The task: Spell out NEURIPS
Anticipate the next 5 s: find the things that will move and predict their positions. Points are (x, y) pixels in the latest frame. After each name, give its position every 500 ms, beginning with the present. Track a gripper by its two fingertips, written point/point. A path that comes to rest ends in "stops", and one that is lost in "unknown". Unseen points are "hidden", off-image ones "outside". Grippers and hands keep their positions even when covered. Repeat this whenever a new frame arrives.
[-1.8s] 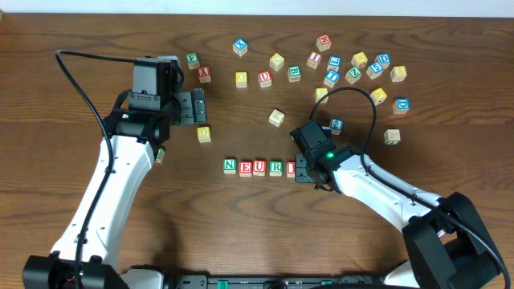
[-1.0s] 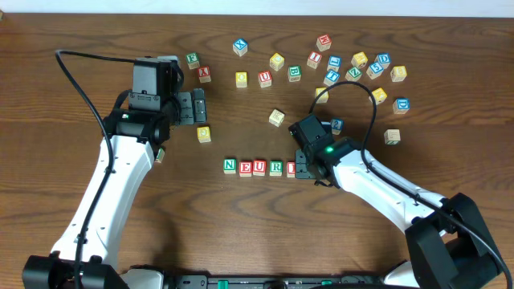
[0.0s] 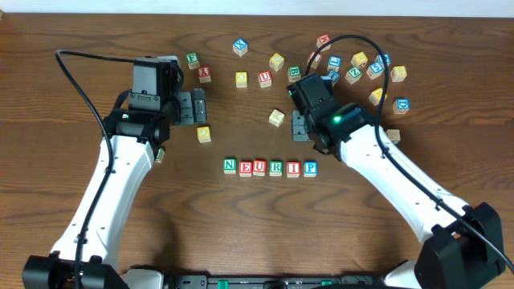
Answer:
robot's right gripper: (301, 123)/(319, 122) (325, 115)/(343, 116) (342, 107)/(361, 109) (350, 105)/(368, 108) (346, 103)/(370, 107) (336, 86)/(363, 88) (319, 96)/(345, 95) (317, 91)/(342, 91) (314, 103)/(335, 103) (310, 98)/(331, 98) (310, 94)/(330, 93)

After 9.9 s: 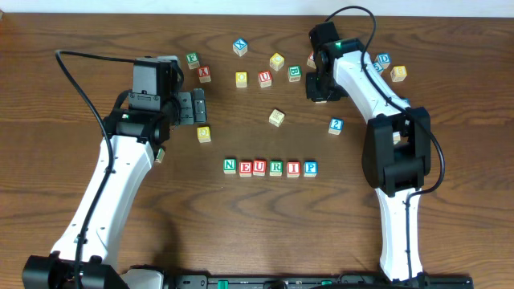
robot's right gripper: (319, 97)/(326, 97) (320, 92)/(327, 92) (324, 82)/(331, 81) (314, 76)/(322, 75) (310, 95)/(317, 93) (323, 122)/(331, 121) (330, 158)/(338, 158) (330, 163)/(338, 164) (330, 174)/(337, 175) (328, 172)/(335, 172) (326, 172)/(333, 172)

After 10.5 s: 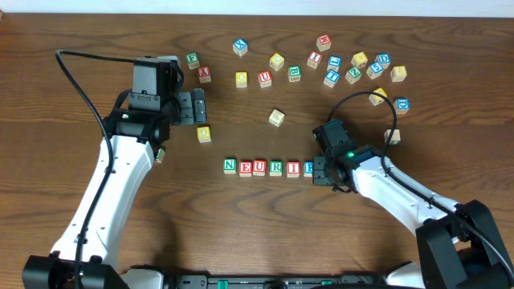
robot's right gripper: (321, 173)/(334, 174) (322, 175)/(335, 176) (323, 170)/(338, 170) (334, 165)/(349, 166) (348, 168)/(362, 169) (344, 177)/(358, 179) (343, 178)/(354, 180) (345, 172)/(350, 173) (345, 173)/(351, 173) (346, 171)/(346, 171) (344, 169)/(344, 169)

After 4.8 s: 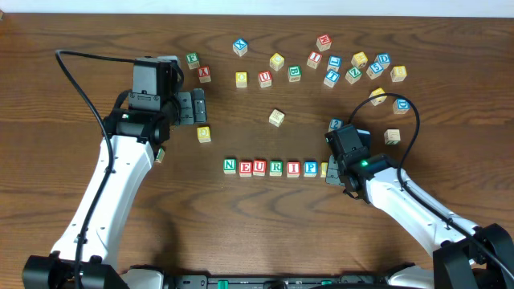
yellow S block: (327, 169) (327, 169) hidden hidden hidden hidden hidden hidden hidden (318, 169) (316, 169)
robot's right gripper: (346, 170)/(346, 170) (341, 171)/(341, 171) (340, 171)/(340, 171) (336, 170)/(336, 170) (337, 169)/(337, 169) (337, 165)/(337, 165) (336, 165)/(336, 165) (332, 165)/(332, 165) (329, 164)/(329, 164) (326, 163)/(326, 163) (324, 162)/(324, 162)

